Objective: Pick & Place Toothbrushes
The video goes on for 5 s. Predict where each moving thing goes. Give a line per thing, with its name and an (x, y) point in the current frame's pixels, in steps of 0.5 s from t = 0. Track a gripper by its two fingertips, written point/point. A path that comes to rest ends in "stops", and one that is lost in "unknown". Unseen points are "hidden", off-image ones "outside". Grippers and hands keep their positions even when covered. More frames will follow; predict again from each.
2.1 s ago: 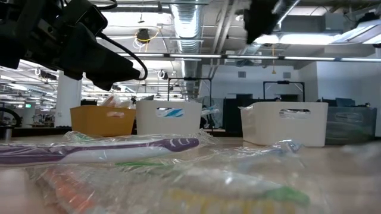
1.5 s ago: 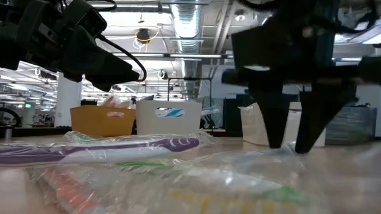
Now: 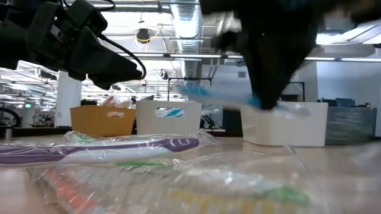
blue wrapped toothbrush: (244, 100) (192, 32) (149, 26) (132, 22) (127, 17) (122, 23) (119, 31) (128, 32) (165, 30) (174, 45) (172, 80)
robot's left gripper: (141, 74)/(135, 68) (133, 34)/(120, 22) (113, 3)/outside outside outside outside outside (124, 3)/(122, 1) outside (179, 40)/(179, 39) (181, 80)/(181, 79)
robot's right gripper: (264, 109)/(263, 109) (196, 40)/(196, 40) (125, 1)/(125, 1) (126, 1)/(126, 1) (122, 11)/(122, 11) (121, 15)/(122, 15) (121, 24)/(124, 26) (212, 18)/(213, 21) (271, 10)/(272, 11) outside (274, 1)/(274, 2)

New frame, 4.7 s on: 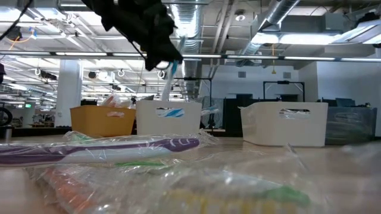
blue wrapped toothbrush: (173, 68) (171, 88) (164, 99) (166, 104) (169, 110) stops
robot's left gripper: (181, 60)/(181, 59) (178, 86)/(179, 84) (167, 101)/(168, 99) (166, 102)/(171, 96) (167, 58)/(168, 48) (91, 21)/(60, 3) (31, 62)/outside (47, 41)/(1, 16) outside outside outside
robot's right gripper: outside/(274, 0) (274, 0)/(274, 1) (274, 0)/(274, 1) (274, 0)/(274, 1) (275, 1)/(275, 2) (275, 0)/(274, 1) (272, 2)/(272, 3) (273, 3)/(272, 3) (264, 14)/(261, 11) (257, 18)/(255, 15) (273, 9)/(271, 6)

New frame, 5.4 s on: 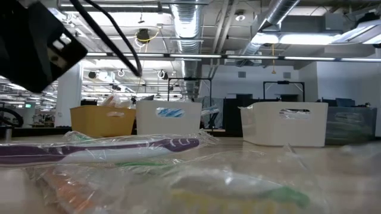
purple wrapped toothbrush: (92, 152) (92, 152) (94, 152) (94, 153) (102, 152) (90, 113) (73, 65) (56, 17) (54, 6) (57, 4) (47, 3)
orange wrapped toothbrush: (125, 196) (125, 196) (125, 196) (125, 197) (129, 199) (132, 199) (134, 199) stops
robot's left gripper: (39, 79)/outside (34, 91)/outside (42, 129)/outside (39, 143)/outside (33, 197)/outside outside (30, 52)/(23, 48) outside outside outside outside
robot's right gripper: outside outside outside outside outside (283, 30)/(279, 28) (273, 57)/(269, 55) (247, 9)/(241, 14) outside outside outside

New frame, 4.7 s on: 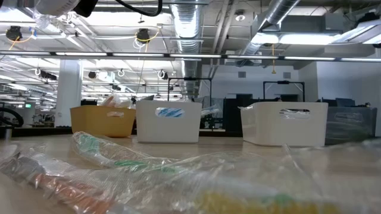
purple wrapped toothbrush: (57, 4) (40, 2) (70, 10) (238, 41) (292, 32) (288, 29) (301, 37) (288, 54) (283, 72) (285, 79) (285, 83)
robot's right gripper: outside outside outside (256, 21)/(256, 21) (310, 15)/(310, 15) (306, 13)/(306, 12) (315, 30)/(315, 30) (294, 51)/(295, 50) (285, 71)/(286, 70) (294, 75)/(295, 75) (294, 84)/(295, 84)

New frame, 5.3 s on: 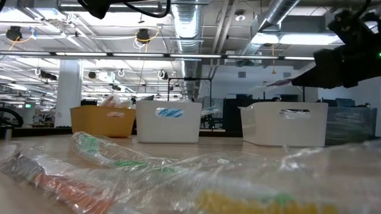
purple wrapped toothbrush: (284, 82) (289, 79) (289, 78) (283, 92) (279, 96) (274, 97) (271, 99) (272, 101) (278, 105) (285, 109) (285, 110)
white plastic bin: (285, 124) (285, 124) (285, 124) (285, 124) (284, 123) (282, 122) (281, 119) (281, 116) (282, 120) (283, 124) (283, 124)
robot's right gripper: (292, 81)/(293, 81) (299, 80)/(300, 80) (298, 79)/(299, 80) (295, 89)/(296, 90) (279, 96)/(281, 96) (268, 102)/(271, 102) (269, 111)/(276, 110) (268, 112)/(278, 111) (267, 104)/(276, 102) (269, 109)/(277, 106) (272, 87)/(279, 84)

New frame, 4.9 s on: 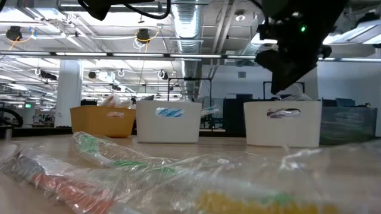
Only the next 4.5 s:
green wrapped toothbrush: (168, 171) (168, 171) (168, 171) (168, 171) (168, 171) (172, 170) (179, 168) (176, 161) (153, 122) (101, 2)
orange wrapped toothbrush: (137, 198) (137, 198) (137, 198) (137, 198) (137, 198) (142, 199) (149, 199) (149, 195) (152, 191) (152, 191)
robot's left gripper: outside outside (138, 22)/outside (133, 93)/(97, 94) (122, 110)/(85, 116) (118, 129)/(79, 141) (126, 154)/(95, 172) (123, 158)/(117, 163) (136, 126)/(136, 126) outside
robot's right gripper: (272, 93)/(279, 90) (284, 54)/(288, 54) (324, 13)/(318, 20) (311, 6)/(306, 14) (306, 9)/(302, 16) (306, 9)/(301, 17) (306, 9)/(301, 16) (305, 6)/(300, 14) stops

